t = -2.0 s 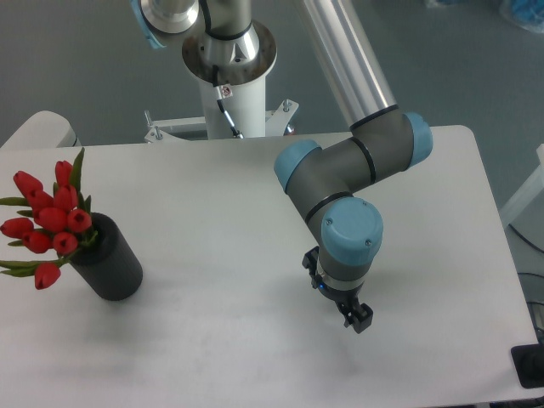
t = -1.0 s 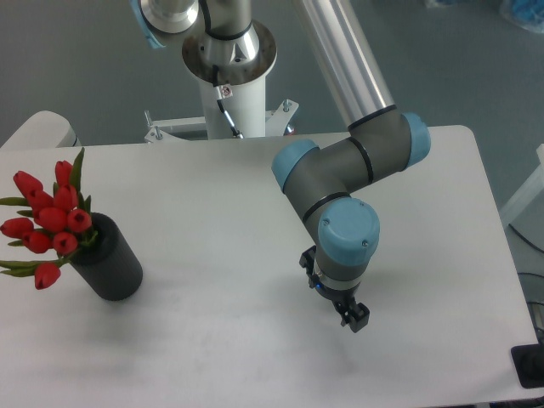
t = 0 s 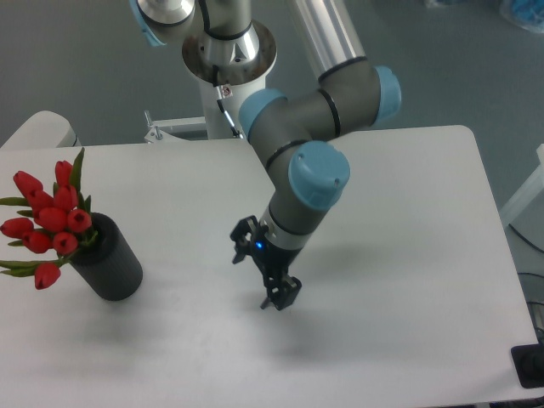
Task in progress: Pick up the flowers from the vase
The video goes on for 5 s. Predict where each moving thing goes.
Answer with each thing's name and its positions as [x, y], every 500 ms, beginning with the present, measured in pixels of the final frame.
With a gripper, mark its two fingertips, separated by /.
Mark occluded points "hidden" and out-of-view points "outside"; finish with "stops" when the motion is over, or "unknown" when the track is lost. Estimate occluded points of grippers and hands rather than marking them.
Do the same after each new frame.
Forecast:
red tulip bouquet: [58, 228] [58, 228] [58, 228] [58, 228] [58, 228] [58, 228] [57, 227] [55, 226] [53, 225] [58, 219] [64, 213]
gripper: [267, 305]/[240, 264] [226, 285]/[201, 243] [177, 262]/[153, 217] [135, 248]/[114, 201] [100, 246]/[83, 197] [92, 253]/[77, 203] [83, 259]/[70, 209] [68, 252]/[59, 214] [62, 241]/[58, 227] [65, 240]/[61, 226] [69, 231]/[63, 216]

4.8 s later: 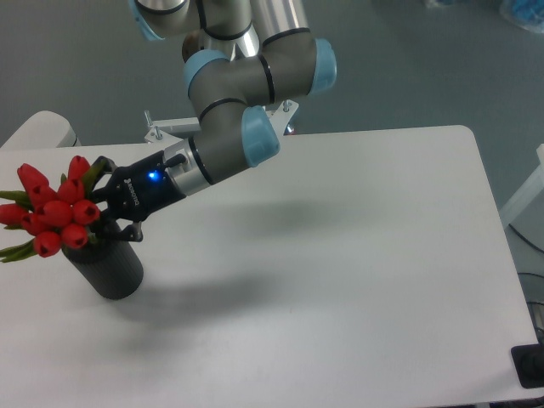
red tulip bouquet: [62, 215] [67, 208] [67, 202] [65, 195] [91, 194] [126, 195] [160, 196] [239, 268] [285, 300] [311, 303] [320, 301]
gripper: [68, 232]/[62, 218] [71, 226]/[65, 211] [72, 225]/[65, 210] [66, 216]/[58, 200] [53, 200]/[45, 183] [67, 191]/[58, 172] [148, 227]/[138, 210] [246, 298]/[235, 288] [302, 305]/[292, 297] [330, 293]/[324, 289] [335, 296]/[331, 292]

